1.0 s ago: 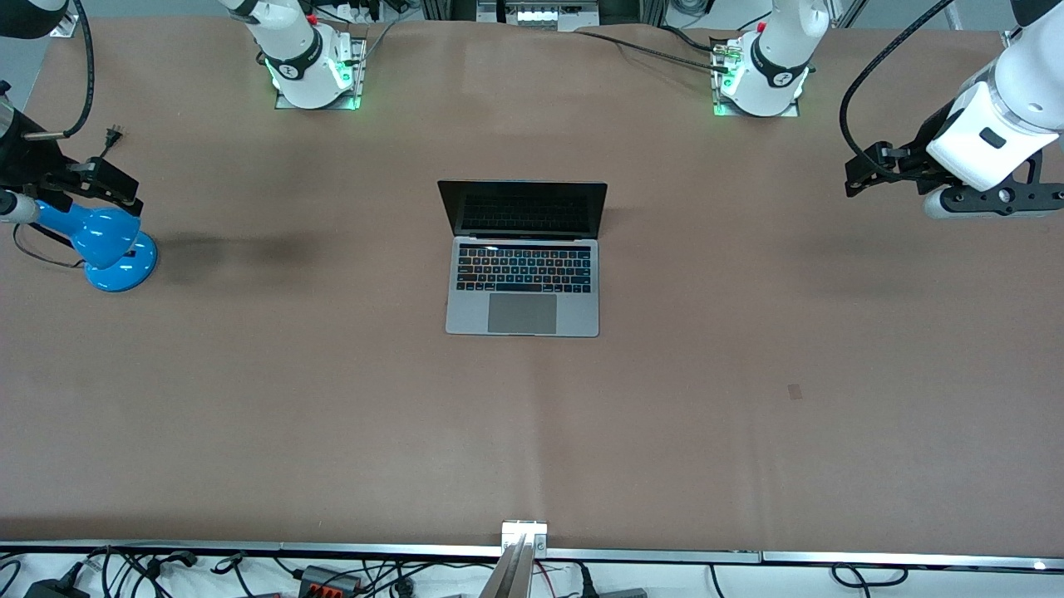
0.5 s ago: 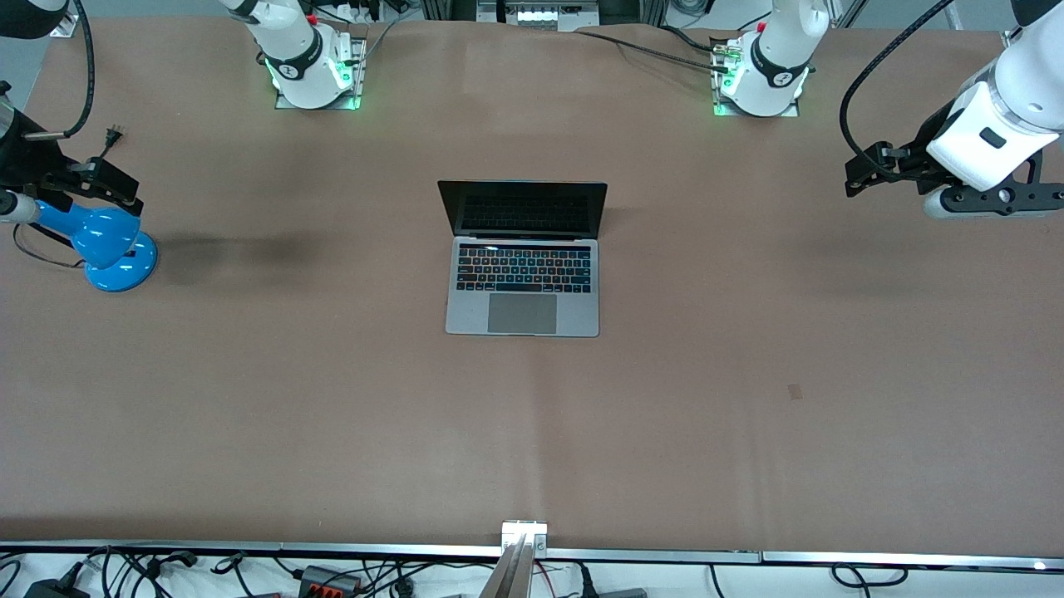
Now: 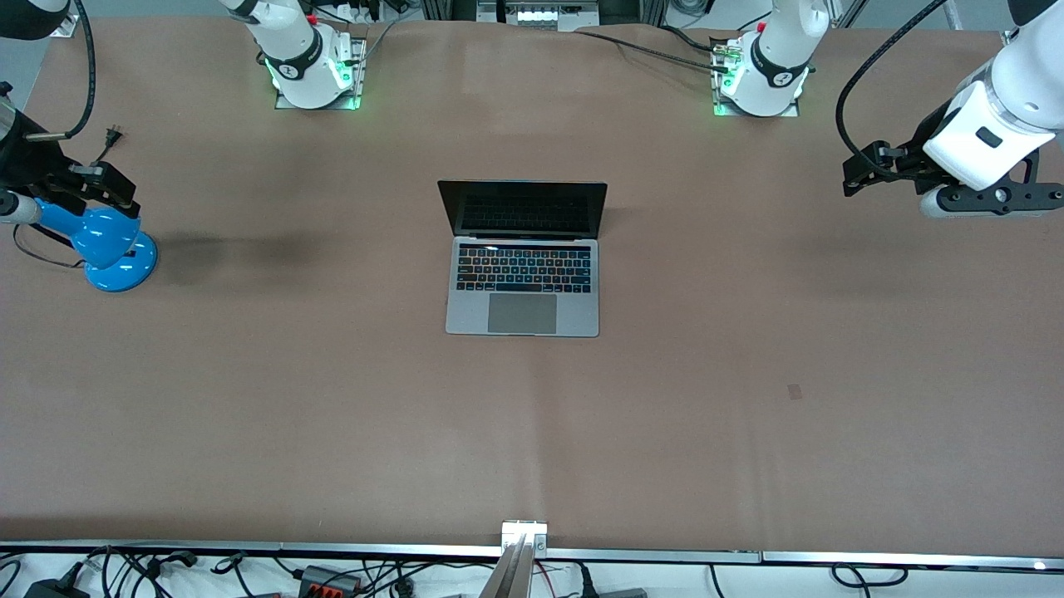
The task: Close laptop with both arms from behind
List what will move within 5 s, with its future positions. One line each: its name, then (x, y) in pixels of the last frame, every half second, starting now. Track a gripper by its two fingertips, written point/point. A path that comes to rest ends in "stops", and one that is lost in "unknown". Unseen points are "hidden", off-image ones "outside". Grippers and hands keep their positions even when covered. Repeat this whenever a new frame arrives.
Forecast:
silver laptop: (522, 259) (522, 259) (522, 259) (522, 259) (522, 259) (522, 259) (522, 259) (522, 260) (522, 266) (522, 278) (522, 286)
robot's left gripper: (847, 190)/(913, 189) (850, 190)/(893, 190) (857, 187)/(858, 187) (756, 165)/(757, 166) (644, 154)/(644, 154) (606, 150)/(606, 150) (591, 154)/(591, 154) (583, 165)/(584, 165) (579, 178)/(579, 179) (587, 214)/(588, 214) (588, 249)/(589, 249)
robot's right gripper: (84, 211)/(134, 213) (115, 215)/(116, 215) (129, 210)/(130, 210) (202, 197)/(203, 197) (317, 176)/(317, 175) (415, 166)/(415, 166) (459, 164)/(459, 164) (463, 180)/(463, 180) (467, 190)/(467, 190) (474, 214)/(474, 214) (475, 244)/(476, 244)

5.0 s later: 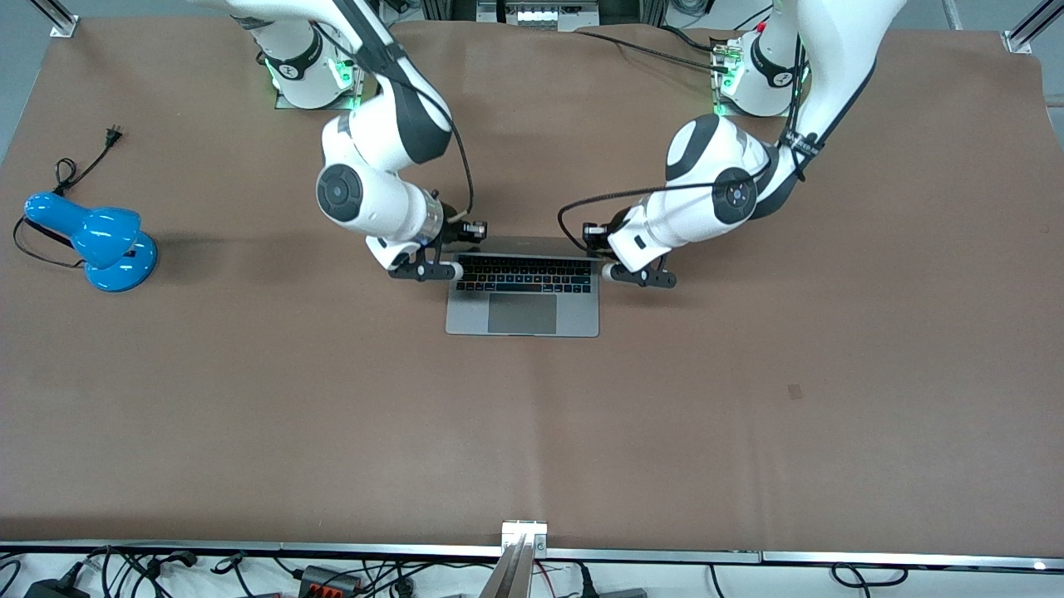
robot's left gripper: (588, 246)/(588, 246) (582, 275)/(582, 275) (576, 293)/(577, 293) (577, 298)/(577, 298) (609, 294)/(610, 294) (718, 242)/(719, 242) (781, 214)/(782, 214) (765, 205)/(799, 204) (803, 210)/(862, 211) stops
robot's right gripper: (475, 240)/(476, 240) (470, 277)/(471, 277) (465, 300)/(465, 300) (465, 301)/(465, 301) (443, 317)/(444, 317) (349, 310)/(358, 310) (222, 312)/(275, 316) (172, 312)/(232, 321) (51, 298)/(114, 305) (47, 285)/(111, 290) (63, 241)/(127, 245)

